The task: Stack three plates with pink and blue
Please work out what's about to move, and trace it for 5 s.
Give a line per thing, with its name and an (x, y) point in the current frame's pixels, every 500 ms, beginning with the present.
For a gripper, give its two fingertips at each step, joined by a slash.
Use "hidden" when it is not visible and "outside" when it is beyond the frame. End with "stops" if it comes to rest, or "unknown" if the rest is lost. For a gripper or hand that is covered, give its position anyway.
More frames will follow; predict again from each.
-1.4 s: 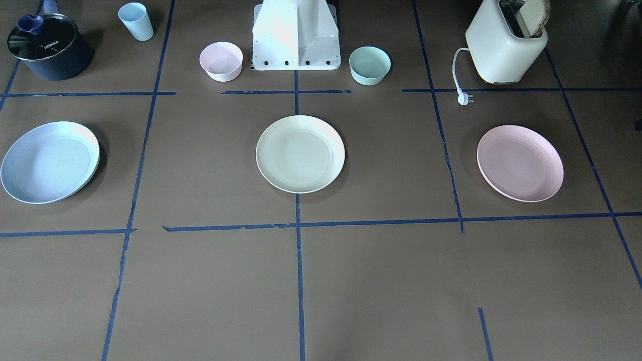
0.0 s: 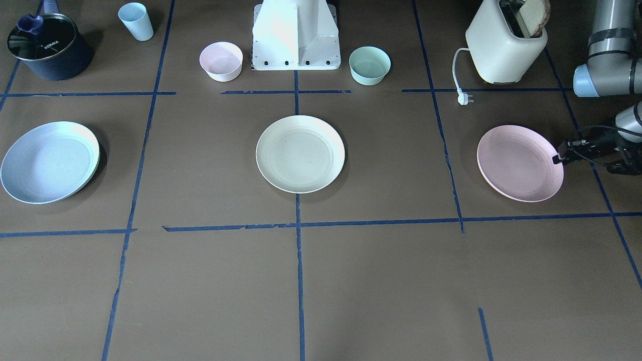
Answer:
pink plate: (520, 163) (469, 161) (418, 159) (372, 157) (347, 155) (322, 154) (299, 152) stops
light blue plate: (50, 162) (50, 162) (50, 162) (50, 162) (50, 162) (50, 162) (50, 162) (50, 162) (50, 162) (59, 162) (89, 159)
robot's left gripper: (561, 163)/(551, 162) (550, 167)/(546, 166) (514, 173)/(513, 172) (399, 163)/(398, 162) (351, 150)/(349, 149) (358, 150)/(336, 139) (368, 148)/(338, 135) (369, 144)/(338, 131) (371, 143)/(340, 129) (373, 140)/(343, 127) (374, 139)/(343, 125)
robot's right gripper: outside outside outside outside outside outside outside outside (12, 165)/outside (17, 165)/(7, 166) (21, 162)/(20, 163)

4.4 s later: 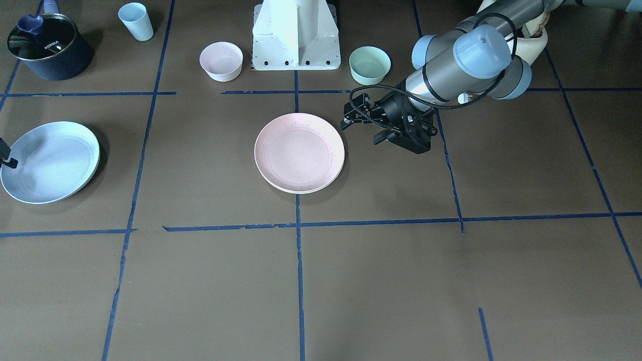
light blue plate: (50, 162) (80, 160) (111, 157) (180, 152) (284, 146) (291, 148) (297, 150) stops
robot's left gripper: (372, 141)/(342, 128) (374, 139)/(344, 126) (373, 137)/(343, 122) (375, 137)/(344, 122) (375, 137)/(344, 122) (375, 137)/(344, 122) (409, 155)/(379, 142) (548, 187)/(511, 174) outside outside outside
robot's right gripper: (15, 165)/(3, 167) (17, 165)/(15, 165) (44, 161)/(42, 161) (145, 156)/(144, 156) (242, 145)/(241, 145) (258, 143)/(251, 144) (209, 157)/(181, 159) (52, 179)/(13, 185) outside outside outside

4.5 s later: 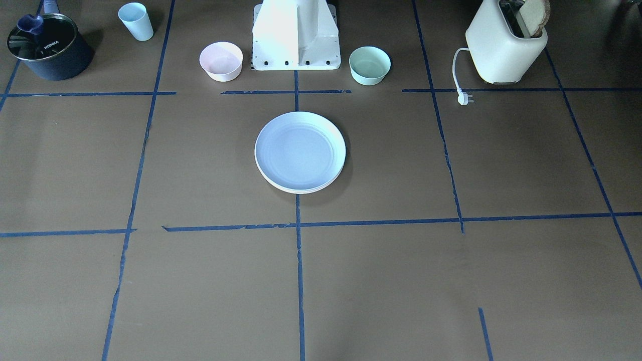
robot's left gripper: outside outside outside outside/(640, 115) outside/(641, 118) outside outside outside outside stops

